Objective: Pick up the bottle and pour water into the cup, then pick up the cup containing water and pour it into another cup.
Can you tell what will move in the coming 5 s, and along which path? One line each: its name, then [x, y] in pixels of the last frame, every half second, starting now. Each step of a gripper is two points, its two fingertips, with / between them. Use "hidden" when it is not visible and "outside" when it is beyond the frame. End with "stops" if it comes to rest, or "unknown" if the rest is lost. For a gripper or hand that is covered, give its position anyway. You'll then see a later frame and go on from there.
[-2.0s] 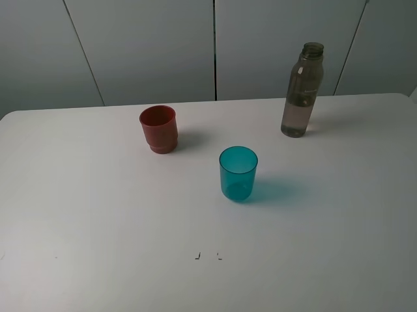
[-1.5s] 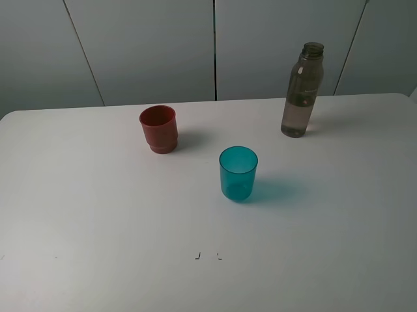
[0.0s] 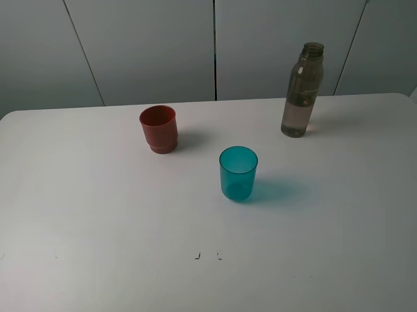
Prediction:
black robot gripper: outside outside [374, 98]/[392, 90] [350, 114]/[370, 105] [309, 127]/[335, 119] [287, 120]/[313, 114] [282, 111]/[304, 105] [280, 106]/[301, 100] [278, 101]/[297, 95] stops

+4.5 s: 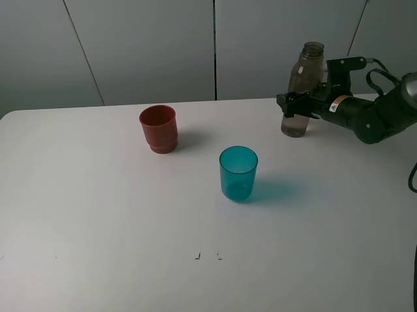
smoky transparent bottle: [303, 90] [303, 90] [304, 89] [303, 90] [312, 88] [309, 88] [290, 91] [287, 92] [285, 95] [283, 99] [285, 99]
black robot gripper: [277, 99]/[296, 93] [276, 99]/[296, 92] [280, 99]/[294, 93] [280, 100]/[293, 95] [287, 101]/[302, 95] [284, 105]/[303, 94] [268, 110]/[290, 91] [266, 112]/[288, 90] [268, 115]/[285, 90] [270, 118]/[282, 89] [274, 117]/[283, 87]

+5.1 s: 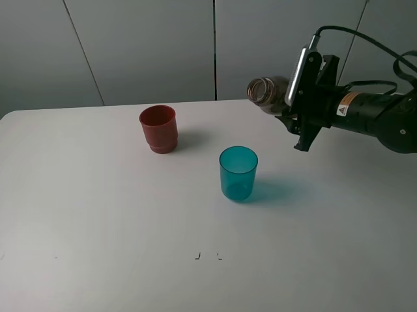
smoky transparent bottle: [285, 99] [283, 105] [283, 107] [283, 108] [282, 105] [282, 104] [281, 104] [281, 105] [278, 106] stops
black robot gripper: [275, 117]/[283, 86] [275, 123]/[281, 91] [278, 124]/[280, 90] [281, 125]/[279, 89] [280, 120]/[278, 85] [280, 120]/[278, 84] [280, 120]/[276, 84] [279, 120]/[274, 84] [277, 121]/[270, 85] [274, 122]/[265, 86] [275, 120]/[265, 86]

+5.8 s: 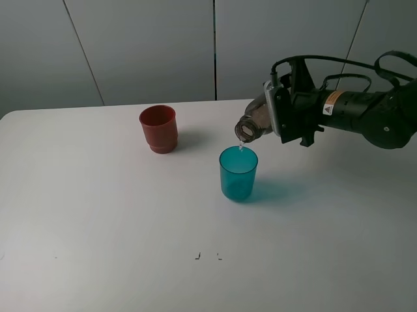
black robot gripper: [278, 116]/[264, 84] [278, 115]/[263, 83] [279, 114]/[263, 82] [280, 113]/[264, 80] [281, 112]/[263, 79] [281, 111]/[263, 78] [281, 110]/[262, 78] [282, 109]/[262, 77] [282, 109]/[261, 77] [280, 111]/[261, 78] [273, 116]/[264, 81]

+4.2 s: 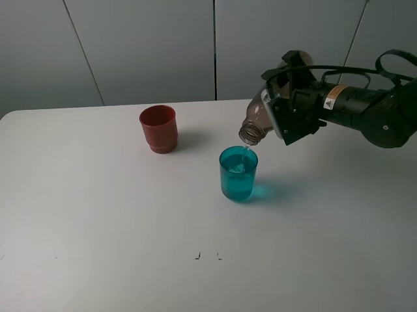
smoky transparent bottle: [276, 96] [274, 101] [273, 100] [282, 86] [300, 78] [309, 75] [307, 80] [305, 85] stops
black robot gripper: [282, 109]/[261, 77] [277, 113]/[262, 80] [269, 116]/[268, 81] [266, 106]/[284, 81] [279, 94]/[295, 81] [285, 89]/[300, 83] [284, 92]/[298, 87] [283, 96]/[296, 90] [282, 97]/[295, 92] [277, 100]/[296, 92] [276, 104]/[298, 96]

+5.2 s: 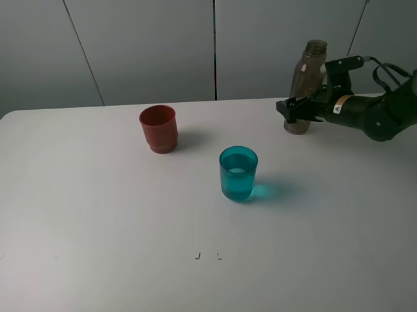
black robot gripper: [276, 105]/[299, 97] [285, 115]/[309, 107] [293, 124]/[319, 116] [304, 151]/[334, 135] [277, 167]/[314, 136] [256, 168]/[290, 138] [251, 197]/[277, 162] [246, 197]/[270, 160] [242, 199]/[264, 161] [238, 209]/[255, 167] [233, 209]/[251, 166]

